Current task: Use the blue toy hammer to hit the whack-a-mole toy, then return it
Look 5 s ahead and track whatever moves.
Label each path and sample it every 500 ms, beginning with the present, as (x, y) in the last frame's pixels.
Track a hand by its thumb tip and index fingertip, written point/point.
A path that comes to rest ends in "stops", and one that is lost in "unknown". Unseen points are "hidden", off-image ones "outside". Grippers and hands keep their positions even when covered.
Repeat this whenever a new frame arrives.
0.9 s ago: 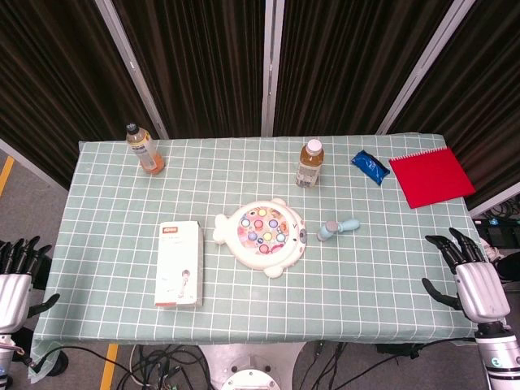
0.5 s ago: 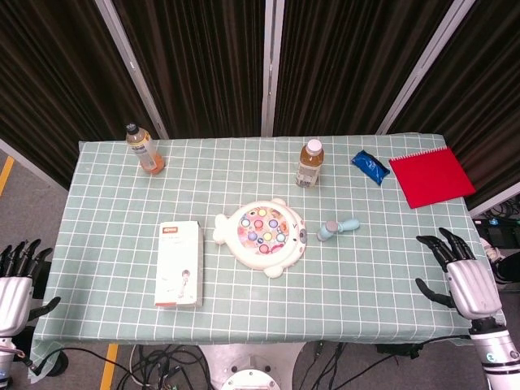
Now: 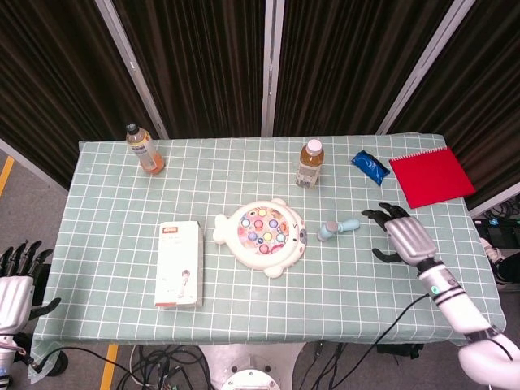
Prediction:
blue toy hammer: (337, 228) (337, 228) (337, 228) (337, 227) (337, 226) (339, 225) (308, 231) (289, 230) (280, 228) (272, 228) (284, 220)
right robot hand: (373, 249)/(362, 213) (346, 237)/(337, 216) (335, 235)/(329, 220) (334, 233)/(329, 220) (334, 232)/(329, 218) (335, 229)/(331, 216) (305, 235)/(298, 222) (287, 235)/(277, 221) (279, 233)/(269, 219) (270, 233)/(260, 219) (282, 225)/(273, 211)

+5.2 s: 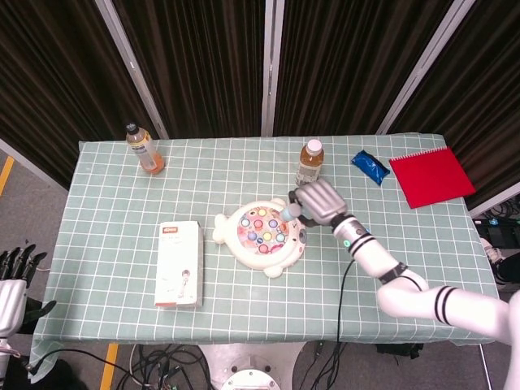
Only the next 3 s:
blue toy hammer: (301, 211) (345, 220) (338, 229) stops
right robot hand: (298, 217)/(291, 203) (340, 226)/(337, 211) (336, 236)/(331, 222) (336, 237)/(329, 222) (338, 237)/(328, 218) (340, 237)/(329, 216) (340, 234)/(330, 213)

